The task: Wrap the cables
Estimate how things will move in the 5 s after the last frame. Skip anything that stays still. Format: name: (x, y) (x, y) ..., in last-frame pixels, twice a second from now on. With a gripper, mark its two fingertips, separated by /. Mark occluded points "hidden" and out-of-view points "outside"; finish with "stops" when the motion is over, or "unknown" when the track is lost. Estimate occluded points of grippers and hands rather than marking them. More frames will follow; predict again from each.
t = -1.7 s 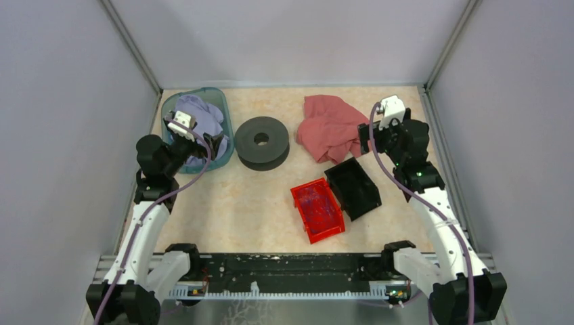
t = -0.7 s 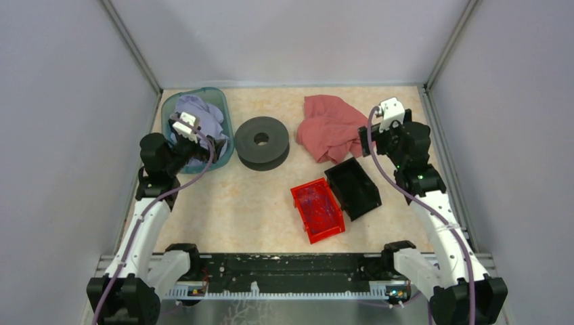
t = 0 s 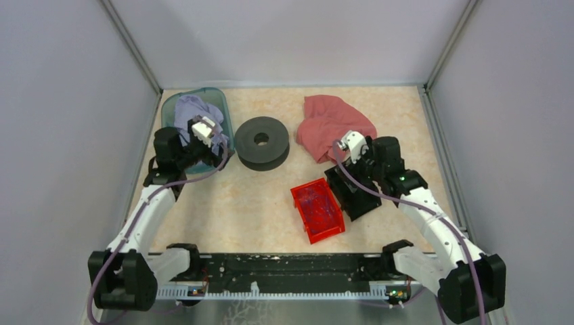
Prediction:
dark grey spool: (262, 143) (262, 144) (262, 145) (263, 145) (261, 167) (254, 186) (257, 191) (258, 190) (258, 189) (261, 189) (268, 187)
red plastic bin: (317, 210) (317, 210) (317, 210) (317, 210) (317, 210) (317, 210) (317, 210) (319, 209) (324, 207) (337, 193) (343, 187)
black plastic bin: (352, 189) (352, 189) (352, 189) (352, 189) (352, 189) (352, 189) (352, 189) (353, 188) (356, 188) (373, 183) (381, 181)
thin blue cable: (317, 207) (317, 207) (317, 207) (317, 207) (317, 207) (317, 207) (317, 207) (318, 206) (324, 203) (337, 190) (343, 184)
robot's left gripper: (215, 135)/(234, 150) (258, 133)/(269, 150) (264, 145)/(271, 161) (267, 150)/(273, 167) (267, 173)/(271, 191) (255, 195)/(258, 214) (260, 199)/(261, 219) (259, 193)/(260, 217) (259, 192)/(259, 216) (260, 192)/(260, 216) (270, 193)/(269, 213)
robot's right gripper: (343, 177)/(362, 158) (340, 180)/(357, 161) (342, 180)/(359, 162) (342, 180)/(359, 162) (343, 180)/(360, 162) (337, 181)/(354, 162) (328, 182)/(343, 165) (322, 191)/(336, 176) (330, 184)/(343, 174) (354, 171)/(367, 166) (354, 166)/(372, 158)

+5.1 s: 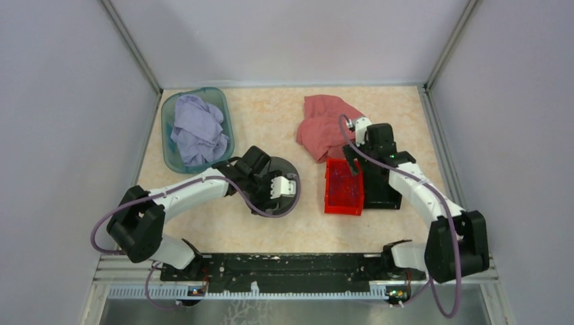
thin blue cable: (343, 184) (343, 184) (343, 184) (343, 171) (339, 109) (327, 104) (315, 121) (298, 130) (291, 126) (296, 126) (277, 132)
robot's left gripper: (273, 193)/(272, 213) (275, 192)/(274, 216) (274, 185)/(273, 211) (273, 173)/(274, 199) (272, 124)/(281, 150) (282, 97)/(288, 127) (297, 111)/(297, 124) (287, 103)/(287, 103) (287, 90)/(287, 90) (292, 93)/(292, 93) (265, 84)/(265, 84)
robot's right gripper: (352, 165)/(372, 156) (337, 177)/(351, 166) (333, 181)/(340, 174) (339, 164)/(339, 164) (346, 81)/(346, 81) (310, 104)/(310, 104) (301, 131)/(301, 131) (324, 106)/(340, 96) (301, 120)/(316, 106) (312, 117)/(324, 111) (358, 99)/(369, 95)

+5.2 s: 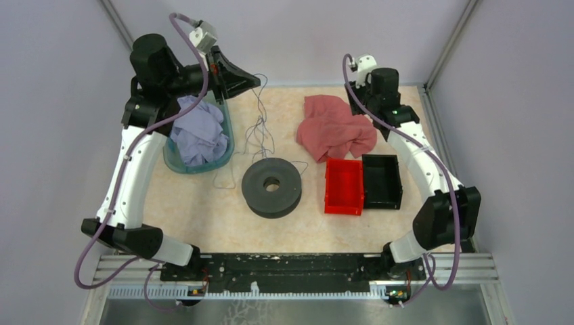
thin blue cable: (259, 141) (282, 128) (279, 131) (287, 128) (288, 128) (288, 129) (290, 131) (288, 127) (286, 102) (300, 92) (307, 83)
robot's left gripper: (260, 81)/(260, 81) (266, 79)/(266, 79) (278, 78)/(278, 78) (282, 76)/(282, 76) (284, 76)/(284, 76) (286, 77)/(286, 77) (288, 80)/(288, 80) (274, 75)/(274, 75) (231, 58)/(231, 58) (208, 61)/(208, 61) (190, 62)/(190, 62)
robot's right gripper: (351, 101)/(363, 96) (298, 119)/(308, 109) (293, 126)/(300, 119) (299, 122)/(308, 113) (298, 131)/(305, 124) (291, 132)/(296, 126) (288, 134)/(291, 131) (303, 133)/(303, 133) (351, 98)/(351, 98) (405, 77)/(405, 77) (435, 61)/(435, 61)

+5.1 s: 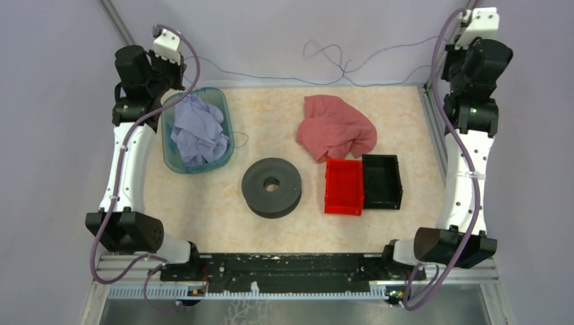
thin blue cable: (309, 80) (318, 79) (324, 84) (335, 91) (329, 94) (328, 98) (328, 105) stops
robot's left gripper: (186, 65)/(186, 65) (186, 75)/(186, 75) (164, 79)/(164, 79) (232, 73)/(232, 73) (269, 54)/(269, 54) (247, 93)/(247, 93) (250, 98)/(260, 106) (271, 88)/(282, 102) (304, 117)/(309, 130) (325, 134)/(328, 146) (305, 143)/(308, 159)
robot's right gripper: (457, 55)/(457, 55) (487, 47)/(487, 47) (507, 50)/(507, 50) (453, 38)/(453, 38) (414, 35)/(414, 35) (399, 38)/(399, 38) (397, 36)/(397, 36) (372, 44)/(372, 44) (370, 29)/(370, 29) stops

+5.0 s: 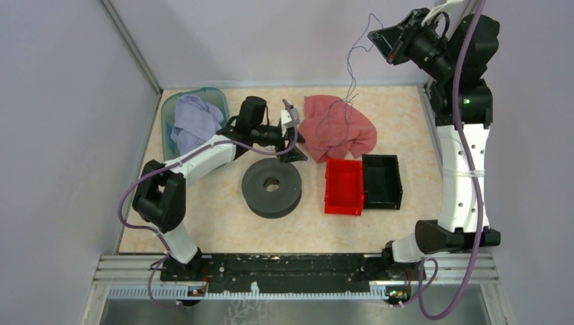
thin blue cable: (331, 109) (325, 110) (322, 110) (323, 109) (331, 105) (345, 98) (358, 89) (376, 84) (375, 88) (346, 108) (323, 123)
robot's left gripper: (306, 143)/(308, 159) (335, 144)/(335, 158) (336, 137)/(339, 152) (338, 132)/(345, 147) (348, 140)/(348, 140) (306, 149)/(306, 149) (255, 134)/(255, 134) (253, 125)/(253, 125) (251, 120)/(251, 120) (255, 107)/(264, 112) (288, 88)/(293, 98)
robot's right gripper: (370, 33)/(370, 33) (361, 37)/(361, 37) (354, 42)/(354, 42) (356, 38)/(356, 38) (368, 34)/(368, 34) (437, 16)/(437, 16) (510, 12)/(510, 12) outside outside (429, 29)/(429, 29) (359, 58)/(359, 58)

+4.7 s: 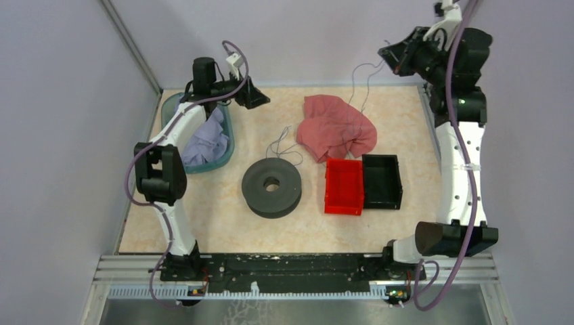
thin blue cable: (329, 121) (317, 124) (316, 124) (314, 125) (310, 134) (307, 141) (307, 143) (307, 143) (308, 140) stops
robot's left gripper: (262, 93)/(271, 100) (309, 101)/(313, 109) (326, 122)/(328, 123) (321, 126)/(321, 126) (296, 111)/(296, 111) (293, 125)/(293, 125) (297, 128)/(297, 128) (296, 127)/(296, 127) (299, 124)/(302, 133) (295, 127)/(295, 127) (289, 128)/(289, 128)
robot's right gripper: (382, 49)/(382, 49) (351, 58)/(351, 58) (349, 60)/(349, 60) (351, 70)/(351, 70) (346, 109)/(364, 100) (307, 113)/(316, 96) (297, 121)/(300, 114) (298, 119)/(298, 119) (297, 113)/(297, 113) (310, 102)/(310, 102) (316, 105)/(316, 105)

